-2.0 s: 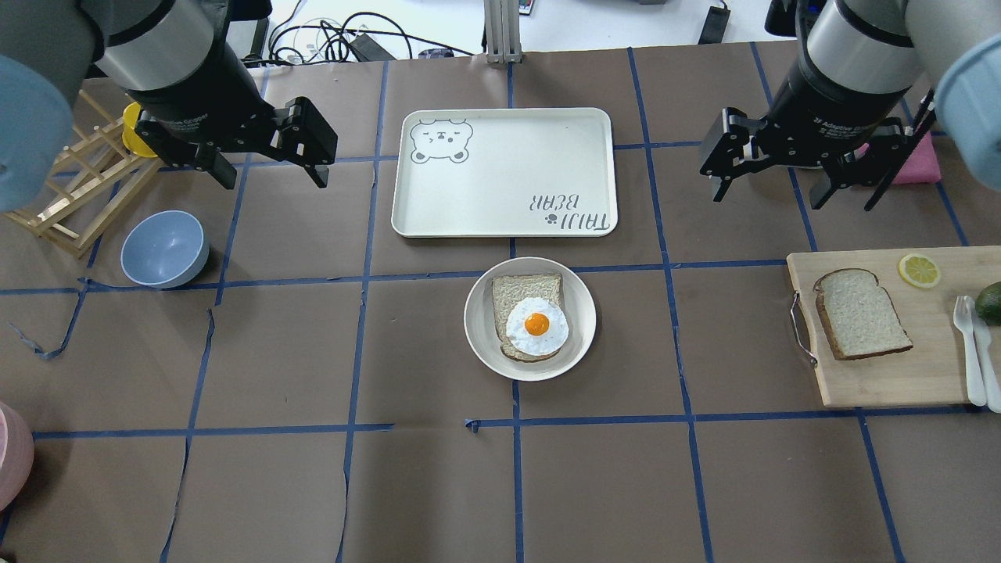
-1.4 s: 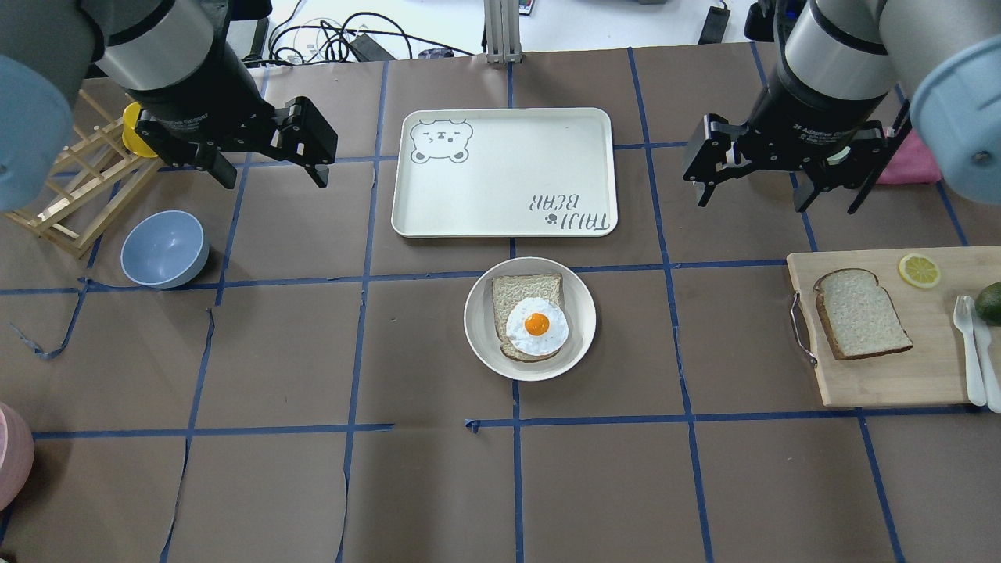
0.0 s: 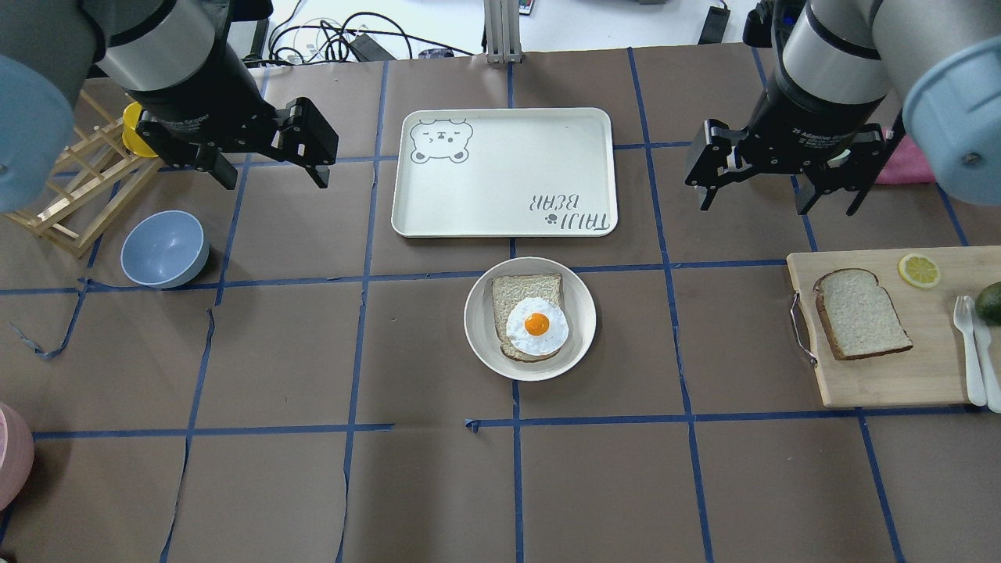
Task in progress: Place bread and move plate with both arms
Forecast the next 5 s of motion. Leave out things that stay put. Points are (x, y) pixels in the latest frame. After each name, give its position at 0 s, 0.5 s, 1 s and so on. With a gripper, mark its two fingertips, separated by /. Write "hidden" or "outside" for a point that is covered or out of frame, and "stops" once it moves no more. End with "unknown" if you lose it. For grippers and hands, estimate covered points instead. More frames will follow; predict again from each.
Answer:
robot's right gripper: (706, 203)/(795, 207) (705, 202)/(792, 207) (705, 200)/(790, 205) (702, 205)/(783, 208) (767, 212)/(845, 215) (790, 241)/(847, 245) (796, 262)/(841, 267) (802, 271)/(844, 277) (807, 280)/(845, 285) (812, 286)/(844, 290) (824, 290)/(832, 291)

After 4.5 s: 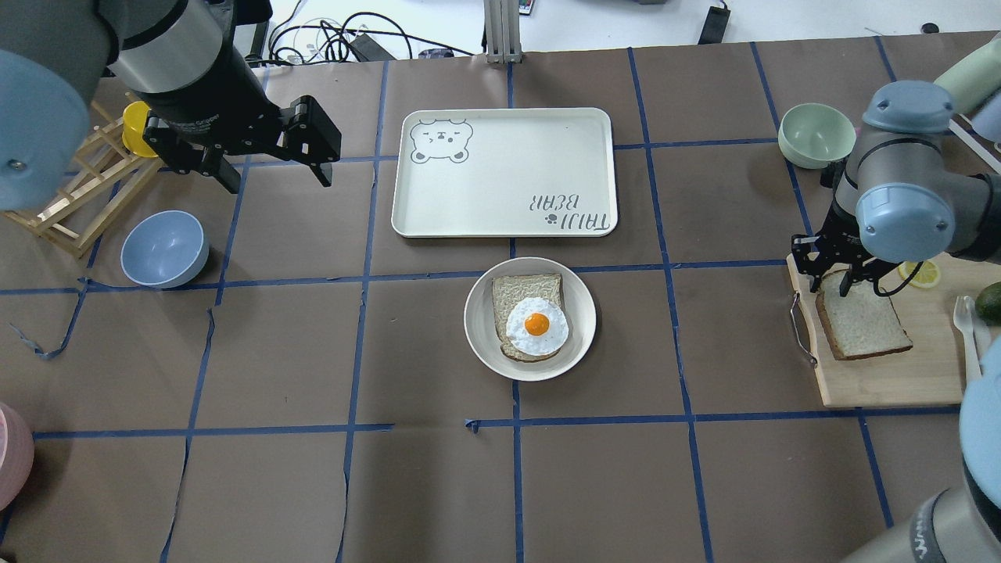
plain bread slice: (862, 314) (864, 316) (877, 322) (869, 313) (858, 304) (800, 276) (720, 264) (614, 282) (566, 298) (564, 303) (561, 304)
robot's right gripper: (813, 286)/(844, 290) (824, 290)/(832, 291) (836, 290)/(840, 290) (843, 278)/(844, 278) (846, 264)/(847, 264) (825, 229)/(826, 229) (737, 222)/(737, 222) (617, 247)/(617, 247) (572, 263)/(573, 263) (565, 267)/(566, 268) (561, 275)/(561, 276)

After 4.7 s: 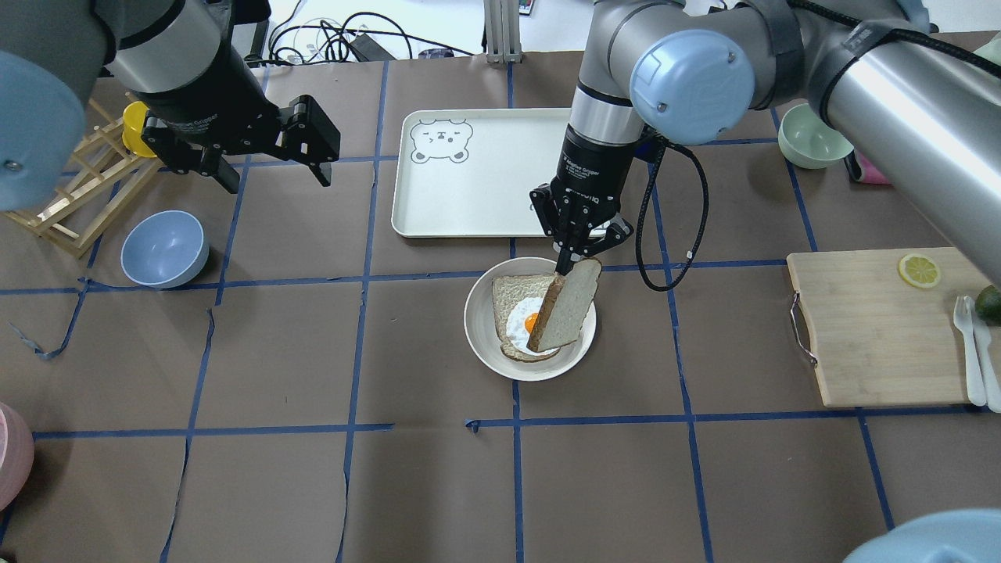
plain bread slice: (563, 305) (560, 304) (555, 304) (544, 305) (533, 306) (527, 306) stops
robot's left gripper: (240, 186)/(324, 178) (240, 186)/(323, 178) (240, 186)/(323, 178) (239, 186)/(324, 178) (240, 186)/(324, 178) (239, 186)/(323, 178) (243, 188)/(327, 181) (281, 249)/(356, 239) (371, 319)/(432, 297) (414, 350)/(469, 328) (432, 353)/(480, 333)
robot's right gripper: (565, 271)/(565, 271) (556, 275)/(556, 275) (532, 260)/(533, 260) (514, 258)/(515, 258) (504, 268)/(505, 269) (495, 242)/(527, 266) (584, 195)/(645, 220) (708, 178)/(785, 180) (732, 171)/(818, 170) (718, 174)/(805, 171) (702, 177)/(788, 173)

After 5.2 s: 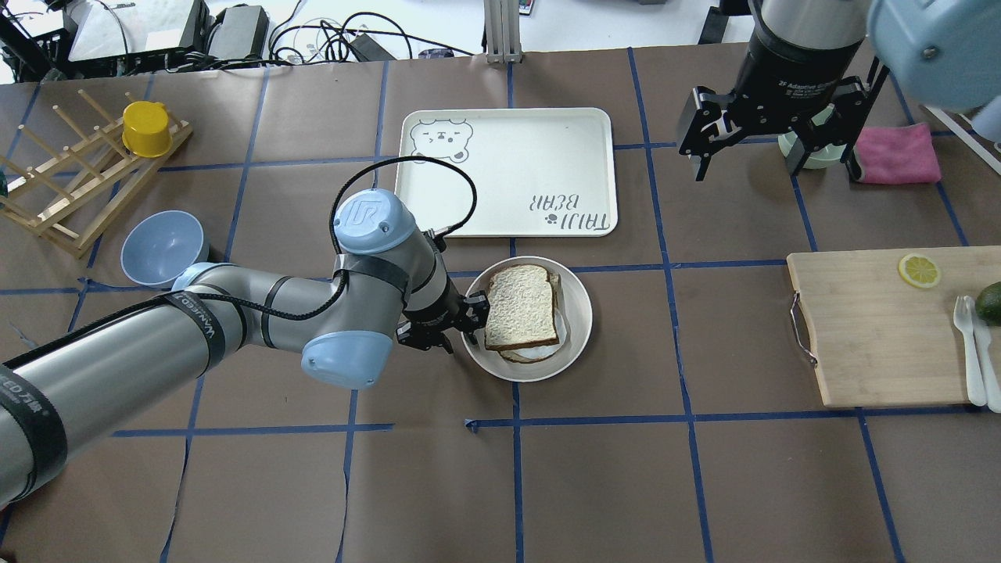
plain bread slice: (521, 306) (517, 302) (514, 264) (511, 203) (509, 159) (510, 148) (508, 158) stops
round white plate: (527, 319) (525, 314) (521, 274) (516, 212) (513, 167) (515, 156) (513, 165) stops
bread slice with fried egg: (526, 317) (523, 313) (520, 275) (516, 213) (513, 168) (515, 157) (513, 166) stops
robot's left gripper: (444, 350)/(477, 336) (460, 338)/(465, 336) (466, 309)/(469, 308) (454, 251)/(457, 250) (453, 183)/(455, 182) (459, 177)/(461, 176) (460, 190)/(462, 188) (444, 188)/(464, 172) (416, 175)/(462, 139) (368, 179)/(429, 137) (283, 213)/(363, 184)
robot's right gripper: (701, 174)/(787, 170) (701, 167)/(787, 162) (701, 164)/(786, 160) (702, 163)/(787, 159) (702, 161)/(787, 157) (703, 160)/(789, 156) (704, 160)/(789, 155) (704, 153)/(789, 150) stops

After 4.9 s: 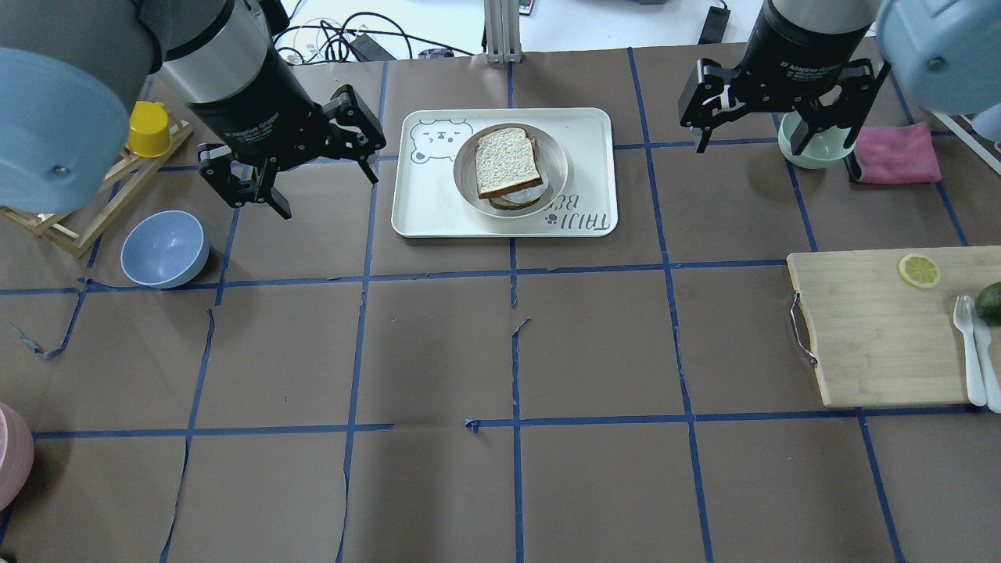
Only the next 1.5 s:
robot's left gripper: (293, 209)/(371, 176) (244, 209)/(329, 206) (261, 177)/(342, 177) (261, 174)/(342, 175)

